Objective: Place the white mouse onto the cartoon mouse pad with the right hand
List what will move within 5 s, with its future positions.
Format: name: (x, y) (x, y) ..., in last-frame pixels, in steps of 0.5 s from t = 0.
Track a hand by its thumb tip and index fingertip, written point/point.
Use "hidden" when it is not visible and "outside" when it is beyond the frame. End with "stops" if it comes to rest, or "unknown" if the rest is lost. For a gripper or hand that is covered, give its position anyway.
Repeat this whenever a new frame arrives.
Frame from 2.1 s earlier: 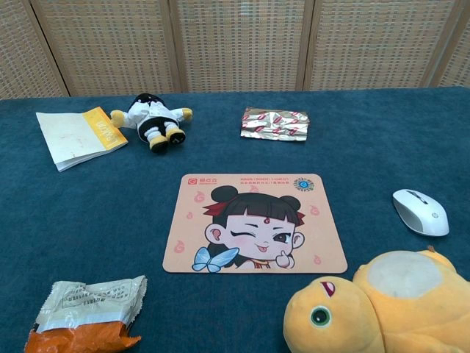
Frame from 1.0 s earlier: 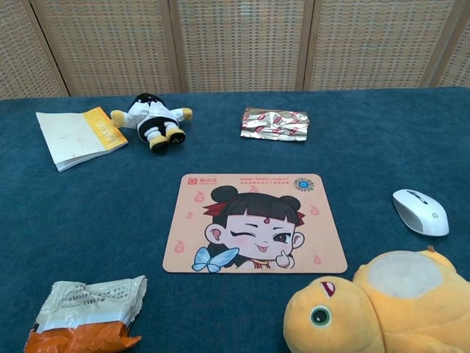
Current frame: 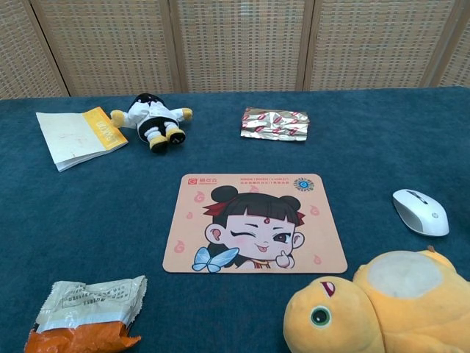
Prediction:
white computer mouse: (421, 213) (421, 213) (421, 213) (421, 213) (418, 212) (404, 207) (394, 203) (386, 199) stops
silver five-fingered robot hand: outside (469, 213)/(447, 138) (469, 215)/(444, 140) (466, 218)/(439, 143) (446, 218)/(419, 144) (426, 215)/(400, 140) (407, 208)/(383, 135) (391, 203)/(369, 138) (377, 210)/(354, 139) (395, 202)/(361, 130) (406, 203)/(371, 150)

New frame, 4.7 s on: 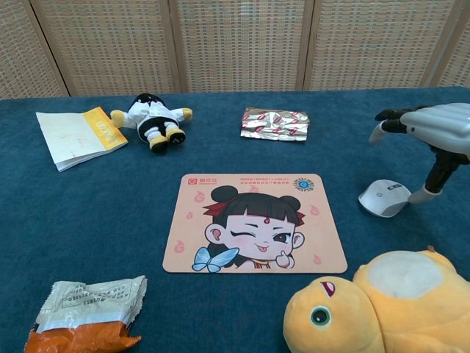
white computer mouse: (385, 198) (385, 198) (385, 198) (385, 198) (386, 199) (386, 200) (384, 198) (382, 192) (365, 183) (316, 178) (270, 190)
silver five-fingered robot hand: (409, 199)/(372, 141) (403, 205)/(371, 156) (405, 211)/(376, 168) (401, 215)/(375, 177) (397, 215)/(374, 181) (395, 216)/(373, 183) (393, 216)/(372, 183) (391, 210)/(370, 178) (375, 201)/(353, 169) (327, 197)/(302, 165) (283, 209)/(258, 177)

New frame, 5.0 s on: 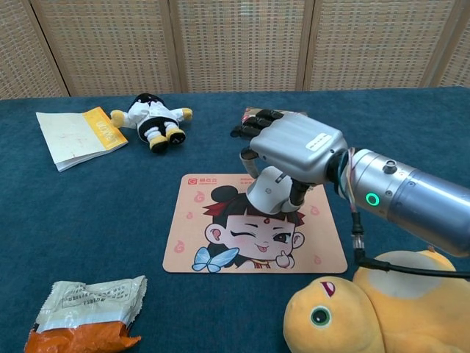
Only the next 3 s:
white computer mouse: (270, 190) (260, 195) (250, 202) (248, 210) stops
silver five-fingered robot hand: (283, 209)/(258, 177) (273, 213)/(246, 183) (265, 216)/(235, 186) (270, 214)/(231, 178) (317, 176)/(278, 131) (419, 149)/(383, 90) outside

